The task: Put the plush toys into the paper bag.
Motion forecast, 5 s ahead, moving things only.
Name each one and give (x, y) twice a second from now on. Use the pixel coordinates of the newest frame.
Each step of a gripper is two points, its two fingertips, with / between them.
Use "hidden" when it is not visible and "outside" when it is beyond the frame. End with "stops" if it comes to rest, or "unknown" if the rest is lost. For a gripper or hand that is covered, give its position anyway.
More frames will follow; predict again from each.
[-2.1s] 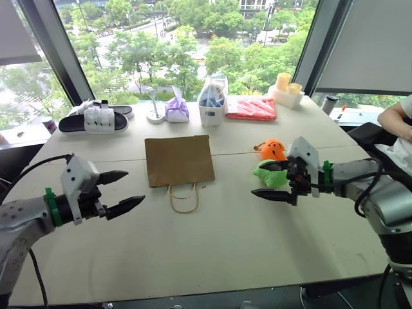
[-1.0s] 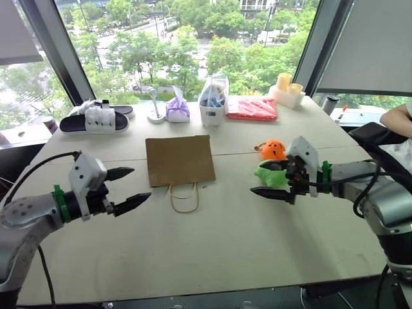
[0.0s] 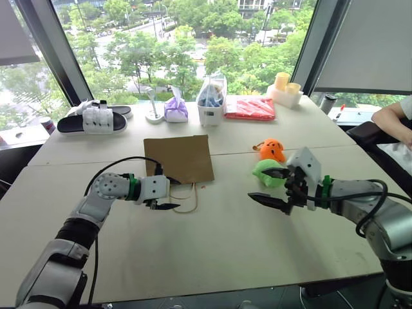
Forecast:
brown paper bag: (180, 162) (184, 163) (190, 165) (194, 169) (187, 170) (179, 174) (184, 182) (190, 185) (188, 186) (188, 183) (187, 181)
green plush toy: (270, 173) (270, 173) (270, 173) (269, 173) (266, 172) (264, 171) (265, 172) (268, 173) (268, 172) (267, 167) (244, 170)
orange plush toy: (272, 151) (272, 151) (272, 151) (270, 151) (267, 150) (264, 149) (265, 149) (269, 151) stops
left gripper: (181, 205)/(181, 183) (192, 184)/(192, 175) (204, 165)/(204, 160) (216, 153)/(215, 150) (206, 135)/(205, 133) (199, 125)/(198, 122) (213, 157)/(212, 154) (205, 160)/(204, 158) (200, 152)/(199, 150) (198, 150)/(197, 147) (195, 145)/(194, 142)
right gripper: (247, 194)/(261, 171) (236, 187)/(246, 171) (222, 180)/(227, 173) (203, 179)/(205, 177) (189, 181)/(192, 178) (184, 184)/(186, 181) (201, 187)/(204, 184) (250, 171)/(254, 166) (260, 170)/(273, 156) (258, 167)/(267, 159) (237, 171)/(243, 167)

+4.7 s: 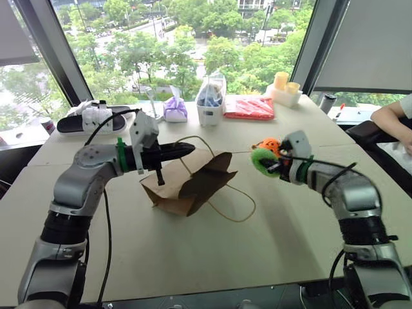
brown paper bag: (187, 181) (186, 180) (183, 179) (174, 176) (172, 177) (174, 180) (174, 180) (173, 180) (172, 181) (175, 181) (176, 180)
green plush toy: (266, 162) (229, 176) (197, 183) (183, 179) (182, 177) (183, 180) stops
orange plush toy: (269, 151) (269, 151) (269, 151) (268, 150) (267, 150) (265, 149) (263, 149) (261, 148) (256, 147) (229, 153) (207, 164)
left gripper: (196, 148)/(194, 145) (194, 143)/(194, 140) (197, 140)/(196, 138) (197, 137)/(196, 134) (196, 136)/(194, 133) (196, 136)/(194, 134) (195, 135)/(194, 133) (195, 134)/(194, 131) (195, 133)/(194, 131) (193, 139)/(192, 136) (191, 139)/(190, 136)
right gripper: (259, 162)/(266, 157) (223, 178)/(227, 174) (191, 184)/(195, 179) (177, 182)/(182, 172) (183, 171)/(198, 153) (236, 147)/(255, 129) (250, 148)/(261, 134) (249, 155)/(259, 138) (253, 150)/(257, 145) (235, 161)/(238, 156) (216, 174)/(219, 169)

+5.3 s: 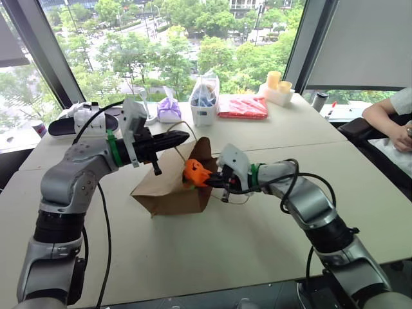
brown paper bag: (176, 180) (167, 176) (163, 175) (164, 175) (162, 174) (166, 171) (188, 158) (200, 154) (189, 157) (186, 161) (189, 161)
green plush toy: (185, 181) (178, 178) hidden (175, 176) (172, 173) (173, 170) (188, 163) hidden (188, 160) (185, 162) hidden
orange plush toy: (196, 173) (190, 164) (186, 165) (186, 167) (183, 165) (184, 161) (197, 147) (203, 140) (196, 142) stops
left gripper: (190, 135)/(189, 133) (190, 135)/(189, 132) (187, 133)/(186, 131) (180, 132)/(178, 129) (174, 126)/(173, 123) (173, 124)/(172, 121) (174, 126)/(172, 123) (175, 125)/(174, 122) (178, 128)/(177, 125) (180, 137)/(176, 132) (179, 139)/(167, 127)
right gripper: (203, 182)/(207, 177) (187, 169)/(191, 164) (195, 171)/(206, 151) (228, 167)/(242, 152) (220, 185)/(233, 177) (220, 174)/(227, 170) (233, 126)/(236, 123) (237, 103)/(239, 101) (231, 114)/(233, 112) (225, 119)/(227, 117) (222, 117)/(224, 115)

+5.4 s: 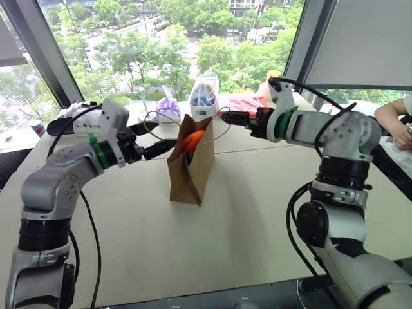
brown paper bag: (192, 160) (192, 160) (192, 160) (196, 161) (195, 161) (195, 161) (197, 161) (200, 161) (208, 168) (215, 182) (212, 185)
orange plush toy: (194, 143) (194, 143) (194, 143) (198, 142) (196, 142) (194, 142) (200, 142) (205, 142) hidden hidden hidden
left gripper: (178, 141)/(160, 123) (157, 145)/(139, 131) (165, 165)/(149, 149) (197, 189)/(177, 168) (198, 185)/(179, 167) (200, 180)/(180, 165) (196, 176)/(184, 167) (191, 172)/(189, 170) (189, 172)/(187, 170) (188, 180)/(186, 178) (185, 190)/(183, 188)
right gripper: (220, 116)/(221, 113) (238, 113)/(240, 110) (239, 164)/(257, 153) (206, 159)/(223, 146) (202, 160)/(214, 152) (197, 161)/(203, 158) (196, 163)/(200, 161) (194, 165)/(197, 163) (245, 180)/(246, 178) (278, 189)/(279, 187) (276, 188)/(277, 186)

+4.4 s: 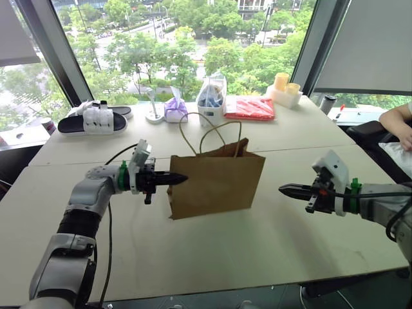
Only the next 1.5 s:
brown paper bag: (216, 181) (212, 184) (210, 182) (207, 183)
left gripper: (189, 178)/(187, 176) (185, 188)/(183, 186) (182, 185)/(180, 183) (175, 202)/(171, 179)
right gripper: (278, 189)/(279, 187) (276, 188)/(277, 186) (272, 186)/(274, 184) (270, 185)/(271, 183)

